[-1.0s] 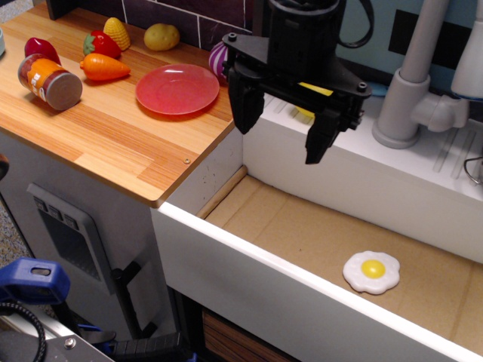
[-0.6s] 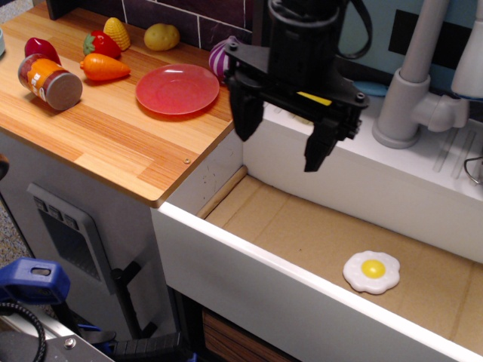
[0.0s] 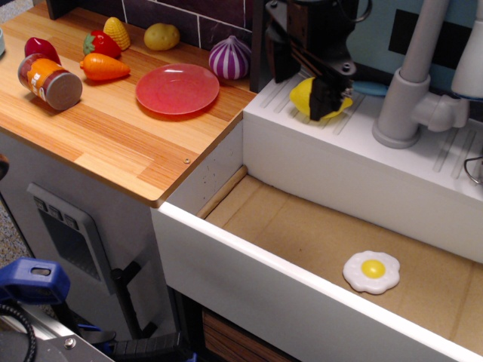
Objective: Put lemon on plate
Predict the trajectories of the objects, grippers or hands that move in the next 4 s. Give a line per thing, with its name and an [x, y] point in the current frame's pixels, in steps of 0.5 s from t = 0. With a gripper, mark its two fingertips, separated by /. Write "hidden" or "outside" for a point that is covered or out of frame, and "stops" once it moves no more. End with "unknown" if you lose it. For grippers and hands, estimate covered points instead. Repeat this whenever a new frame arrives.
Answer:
yellow toy lemon: [321, 97] [321, 97] [321, 96] [329, 88] [331, 92] [291, 89] [229, 78] [187, 72] [183, 76]
black robot gripper: [281, 81]/[315, 119] [296, 76]/[307, 108] [309, 78]/[315, 112] [317, 77]/[323, 110] [318, 85]/[325, 116] [283, 84]/[287, 113] [226, 73]/[226, 102] [181, 66]/[180, 94] [173, 63]/[174, 90]

